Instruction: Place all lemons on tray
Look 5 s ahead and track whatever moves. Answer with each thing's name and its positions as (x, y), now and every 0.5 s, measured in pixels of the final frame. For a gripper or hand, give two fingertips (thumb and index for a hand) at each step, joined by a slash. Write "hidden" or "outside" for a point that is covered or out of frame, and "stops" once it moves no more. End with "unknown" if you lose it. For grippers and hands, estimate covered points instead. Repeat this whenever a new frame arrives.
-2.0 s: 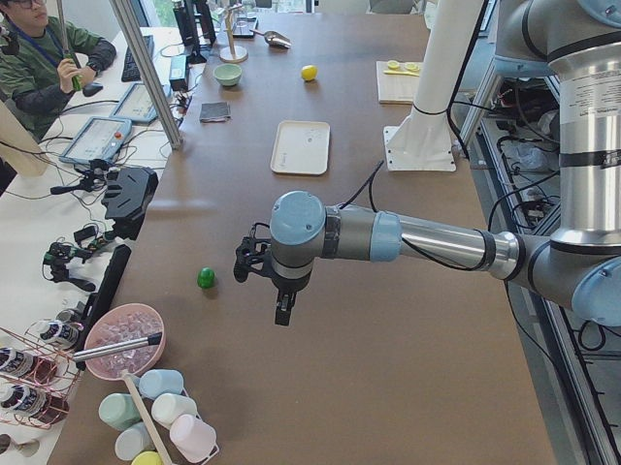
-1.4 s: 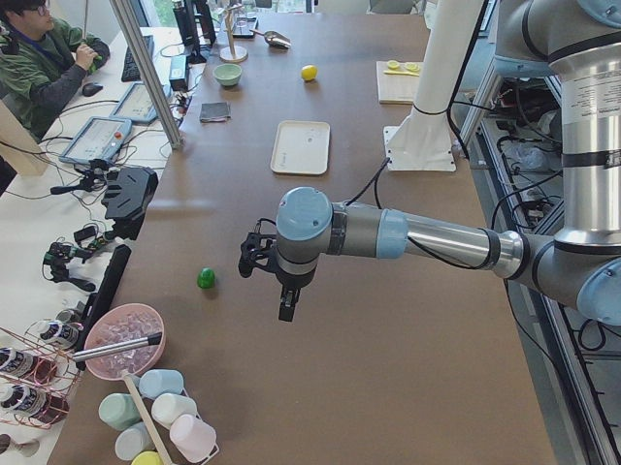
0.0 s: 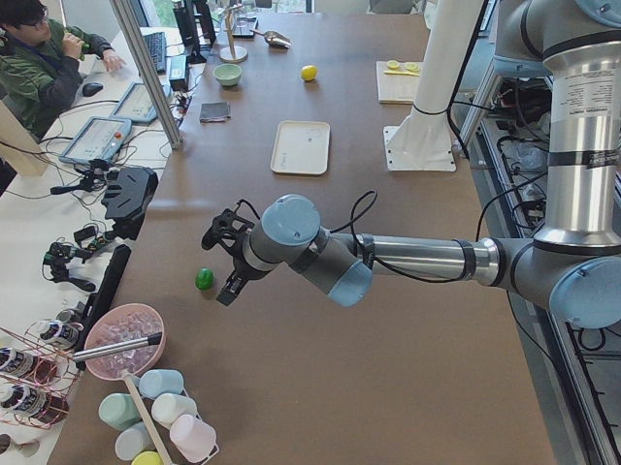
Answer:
green lime: (205, 278) (205, 278) (205, 278) (205, 278) (205, 278) (205, 278) (205, 278) (205, 278) (207, 272) (223, 238) (239, 203)
hand on the left: (76, 37)/(82, 42) (74, 35)/(80, 40) (72, 34)/(78, 38) (72, 33)/(78, 37) (74, 32)/(82, 38) (84, 39)/(92, 46) (96, 48)/(105, 55) (106, 56)/(115, 63) (109, 59)/(118, 66) stops
hand on the right: (109, 67)/(122, 67) (117, 63)/(129, 66) (126, 60)/(135, 65) (136, 61)/(146, 67) (149, 67)/(160, 72) (128, 68)/(134, 75) (99, 68)/(98, 76) (78, 68)/(72, 77) stops
robot's left gripper: (223, 296)/(244, 265) (199, 290)/(221, 263) (204, 277)/(226, 255) (197, 277)/(220, 260) (182, 283)/(206, 268) (183, 281)/(207, 267) (190, 282)/(214, 267) (194, 288)/(217, 274) (196, 284)/(212, 274) (197, 256)/(211, 245) (219, 217)/(228, 204)
robot's right gripper: (297, 4)/outside (286, 25)/(284, 17) (288, 45)/(286, 37) stops

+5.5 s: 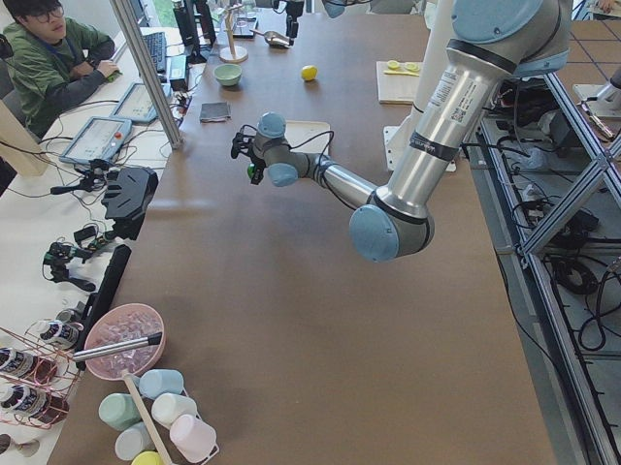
green lime: (253, 171) (267, 158) (280, 145) (283, 144) (282, 148) hidden hidden hidden hidden hidden hidden
robot's left gripper: (253, 184)/(257, 170) (272, 158)/(274, 145) (284, 152)/(285, 138) (286, 149)/(289, 130) (267, 155)/(274, 135) (258, 172)/(267, 152) stops
robot's right gripper: (289, 48)/(286, 40) (289, 48)/(286, 40) (289, 49)/(286, 40) (289, 48)/(286, 40) (293, 48)/(291, 40) (309, 65)/(303, 55) (312, 74)/(305, 63) (309, 78)/(302, 67) (306, 82)/(299, 71) stops

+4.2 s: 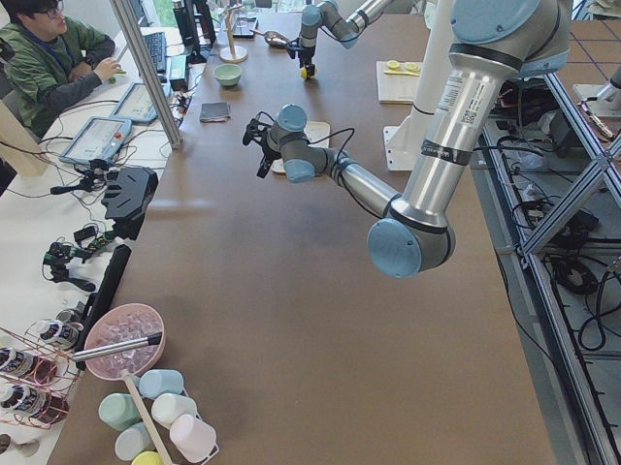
yellow lemon: (309, 73) (306, 72) (302, 72) (305, 87) (310, 108) (313, 124) (309, 126) (306, 129) stops
robot's left gripper: (259, 175)/(268, 155) (259, 175)/(268, 155) (260, 175)/(269, 155) (260, 175)/(269, 155) (260, 176)/(269, 156) (260, 177)/(269, 157) (260, 177)/(269, 157) (260, 176)/(268, 156) (251, 190)/(263, 171) (238, 235)/(255, 213) (239, 314)/(257, 285)
robot's right gripper: (306, 82)/(299, 71) (305, 81)/(300, 73) (299, 80)/(296, 72) (295, 98)/(296, 90) (301, 124)/(303, 115) (303, 132)/(304, 123) (300, 133)/(301, 122) (289, 121)/(290, 108) (271, 80)/(269, 68) (286, 29)/(280, 18) (309, 7)/outside

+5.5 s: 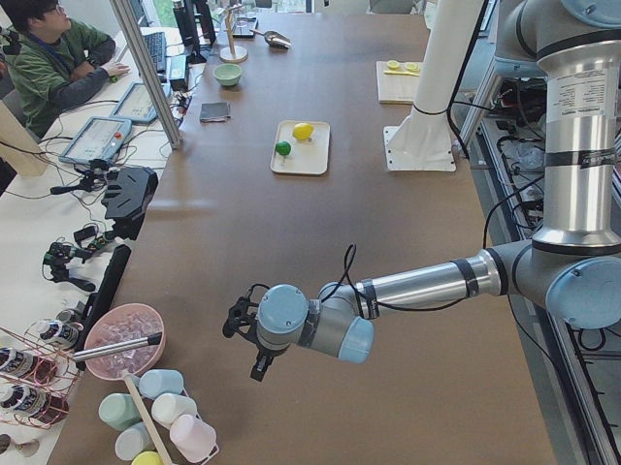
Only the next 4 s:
hand on the left: (119, 64)/(130, 69) (114, 60)/(124, 68) (110, 57)/(119, 66) stops
robot's left gripper: (260, 369)/(276, 335) (275, 365)/(288, 330) (289, 338)/(296, 303) stops

